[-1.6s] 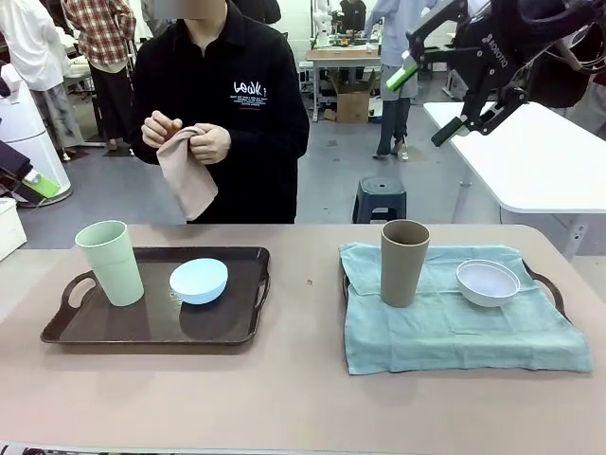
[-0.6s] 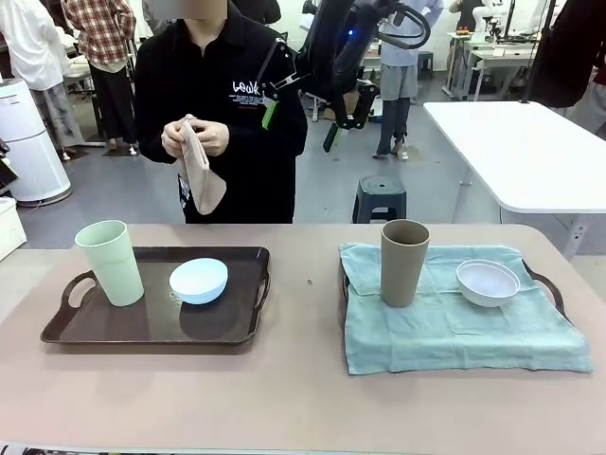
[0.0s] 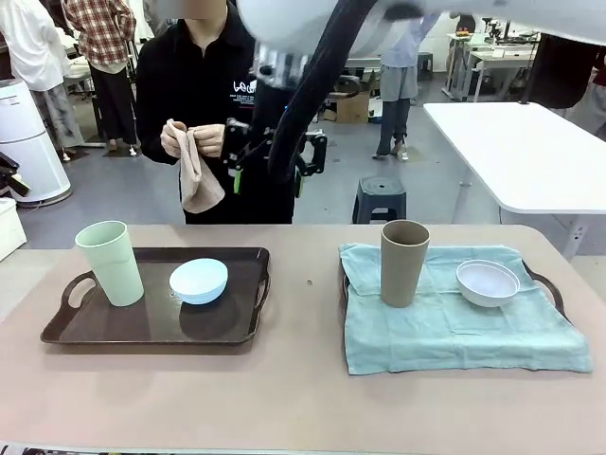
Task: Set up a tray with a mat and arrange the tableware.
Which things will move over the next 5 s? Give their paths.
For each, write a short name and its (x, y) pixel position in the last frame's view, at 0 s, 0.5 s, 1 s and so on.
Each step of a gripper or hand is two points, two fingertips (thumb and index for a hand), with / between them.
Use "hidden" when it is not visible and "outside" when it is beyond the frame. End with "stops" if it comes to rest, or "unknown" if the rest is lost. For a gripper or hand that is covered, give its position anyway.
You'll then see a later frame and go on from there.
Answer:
beige cloth mat: (196, 172) (195, 167) (189, 160) (181, 152) (185, 156) (189, 159) (193, 141) (184, 158) (180, 154) (178, 155) (201, 161)
hand on the left: (182, 125)/(180, 142) (145, 119)/(152, 137) (127, 105)/(137, 122) (139, 85)/(144, 99) (158, 94)/(160, 107) (176, 103)/(175, 115) (173, 124)/(174, 133) (163, 95)/(167, 111) (172, 99)/(168, 111) (180, 109)/(169, 118) (172, 118)/(170, 130)
hand on the right: (188, 129)/(193, 136) (238, 131)/(237, 141) (272, 141)/(266, 152) (273, 152)/(266, 163) (234, 123)/(231, 136) (194, 95)/(197, 108) (204, 85)/(206, 97) (208, 115)/(210, 127) (183, 110)/(184, 120) (180, 114)/(179, 122) (241, 125)/(237, 136)
robot's left gripper: outside/(29, 196) (18, 226)/(55, 211) (48, 243)/(76, 225) (54, 260)/(85, 238) (70, 269)/(101, 247) (72, 269)/(103, 247) (73, 270)/(103, 248) (87, 277)/(118, 256) (108, 278)/(126, 264) (102, 279)/(129, 259) (116, 275)/(124, 269)
robot's right gripper: (293, 194)/(238, 189) (288, 200)/(234, 197) (285, 227)/(235, 226) (271, 227)/(221, 226) (261, 248)/(214, 248) (256, 249)/(210, 249) (248, 257)/(205, 258) (249, 265)/(206, 266) (237, 274)/(213, 276) (237, 275)/(216, 277) (226, 273)/(224, 273)

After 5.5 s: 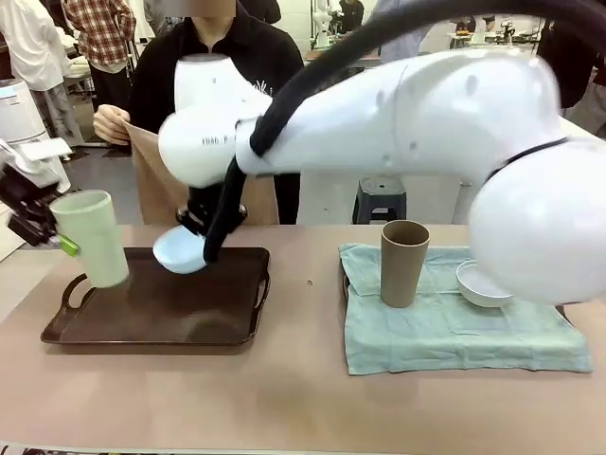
light green cup: (92, 237) (74, 213) (56, 190) (47, 178) (46, 177) (46, 177) (46, 177) (46, 177) (46, 177) (48, 178) (64, 203)
light blue bowl: (183, 249) (176, 230) (169, 211) (165, 203) (165, 203) (165, 203) (165, 203) (165, 203) (165, 203) (167, 204) (180, 218)
beige cloth mat: (204, 188) (190, 210) (176, 232) (159, 257) (153, 292) (153, 309) (155, 307) (157, 304) stops
hand on the left: (128, 117)/(128, 131) (91, 158)/(87, 170) (54, 200)/(47, 208) (30, 237)/(28, 248) (43, 276)/(31, 291) (77, 267)/(72, 277) (112, 243)/(108, 250) (125, 235)/(116, 241) (122, 228)/(117, 233) (157, 211)/(152, 217) (181, 200)/(177, 207)
hand on the right: (270, 150)/(268, 163) (263, 177)/(264, 189) (256, 205)/(261, 214) (245, 233)/(244, 245) (233, 262)/(236, 278) (254, 257)/(260, 269) (271, 242)/(276, 249) (272, 234)/(276, 241) (273, 225)/(277, 232) (246, 210)/(245, 218) (235, 197)/(230, 205)
robot's left gripper: (80, 258)/(110, 240) (26, 195)/(64, 168) (30, 201)/(68, 175) (30, 199)/(67, 173) (30, 199)/(67, 173) (30, 199)/(67, 173) (30, 199)/(67, 173) (30, 199)/(67, 173) (30, 199)/(67, 173) (30, 199)/(67, 173) (51, 221)/(83, 193)
robot's right gripper: (216, 251)/(214, 251) (200, 196)/(197, 196) (204, 201)/(201, 201) (203, 199)/(200, 199) (203, 199)/(200, 199) (203, 199)/(200, 199) (203, 199)/(200, 199) (203, 199)/(200, 199) (203, 199)/(200, 199) (203, 199)/(200, 199) (217, 213)/(215, 213)

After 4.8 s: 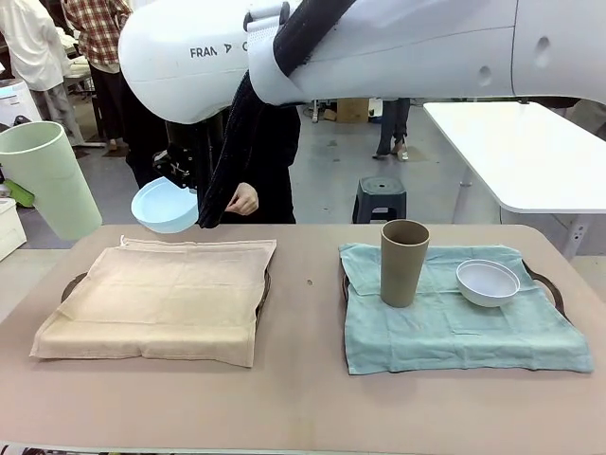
light green cup: (48, 179) (88, 239) (93, 242) (112, 258) (121, 267) (123, 265) (119, 266) stops
light blue bowl: (168, 205) (199, 238) (200, 247) (202, 257) (211, 271) (216, 273) stops
hand on the left: (178, 200)/(173, 208) (185, 199)/(183, 207) (208, 193)/(205, 202) outside outside outside outside outside outside (230, 216)/(225, 222) (226, 215)/(221, 221)
hand on the right: (230, 202)/(226, 209) (241, 190)/(237, 199) (270, 183)/(269, 192) (310, 182)/(312, 189) outside (329, 221)/(337, 225) (335, 221)/(342, 226) (339, 221)/(346, 226) (336, 221)/(343, 226) (307, 222)/(313, 227) (275, 220)/(284, 225)
robot's left gripper: (33, 201)/(70, 175) (73, 261)/(103, 233) (79, 263)/(107, 236) (97, 277)/(122, 251) (107, 285)/(131, 261) (105, 282)/(133, 254) (100, 282)/(128, 256) (88, 281)/(114, 256) (76, 281)/(97, 257) (37, 234)/(49, 215) (77, 195)/(76, 179)
robot's right gripper: (206, 201)/(203, 202) (230, 235)/(227, 235) (230, 244)/(228, 245) (230, 252)/(228, 252) (239, 265)/(237, 265) (255, 263)/(223, 269) (250, 261)/(223, 266) (242, 238)/(211, 244) (238, 234)/(207, 241) (263, 222)/(229, 227) (329, 185)/(286, 187)

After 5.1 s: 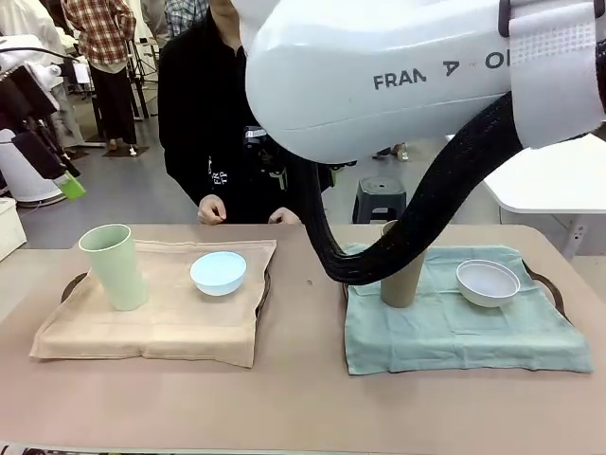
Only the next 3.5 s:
hand on the left: (224, 215)/(220, 221) (253, 216)/(250, 224) stops
hand on the right: (270, 220)/(278, 225) (256, 210)/(259, 222) stops
robot's left gripper: (77, 195)/(76, 179) (63, 195)/(62, 179) (65, 194)/(64, 179) (37, 145)/(48, 159) (47, 136)/(66, 169) (35, 128)/(62, 177) (39, 134)/(63, 182) (44, 146)/(61, 197)
robot's right gripper: (330, 181)/(286, 183) (334, 188)/(292, 190) (329, 186)/(287, 188) (393, 187)/(358, 154) (370, 139)/(347, 91) (481, 61)/outside (510, 94)/(530, 28) (583, 160)/(599, 94)

